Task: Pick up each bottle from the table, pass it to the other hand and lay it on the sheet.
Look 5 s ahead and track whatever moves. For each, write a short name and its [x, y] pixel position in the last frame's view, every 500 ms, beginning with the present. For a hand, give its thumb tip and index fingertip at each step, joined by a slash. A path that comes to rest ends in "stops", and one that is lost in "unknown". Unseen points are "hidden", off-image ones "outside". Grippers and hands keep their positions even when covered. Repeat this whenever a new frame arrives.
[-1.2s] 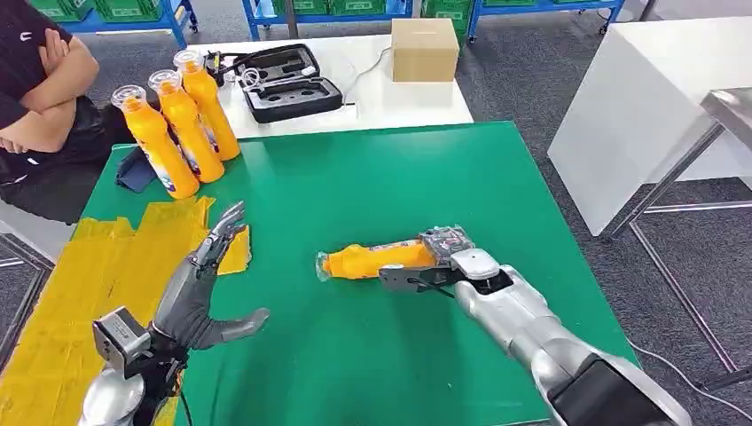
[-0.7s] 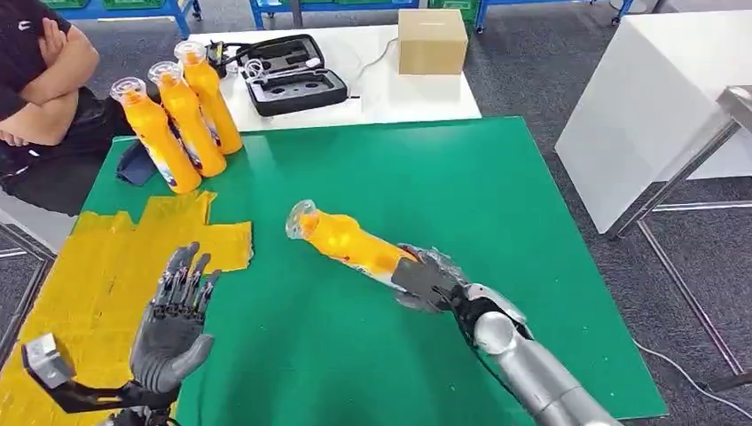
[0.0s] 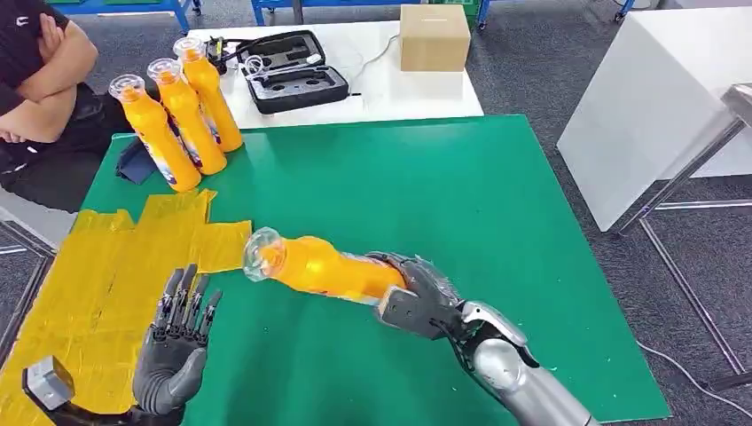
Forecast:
orange juice bottle: [335, 272] [266, 287] [235, 314] [217, 330] [213, 326] [202, 313] [164, 316] [142, 328] [147, 332] [151, 334] [167, 356]
left robot hand: [201, 352]/[220, 292] [266, 359]/[260, 302] [260, 355]/[254, 289] [256, 353]/[254, 291] [248, 350]/[245, 300] [230, 338]/[213, 284] [196, 332]/[181, 287] [177, 338]/[172, 299] [182, 340]/[180, 288] [190, 340]/[192, 276] [202, 329]/[193, 267]
right robot hand: [380, 308]/[368, 255] [325, 315]/[309, 264] [297, 338]/[283, 292] [275, 356]/[266, 312] [289, 356]/[287, 302] [340, 343]/[342, 268] [397, 322]/[390, 247] [422, 309]/[406, 242] [421, 304]/[405, 241] stops

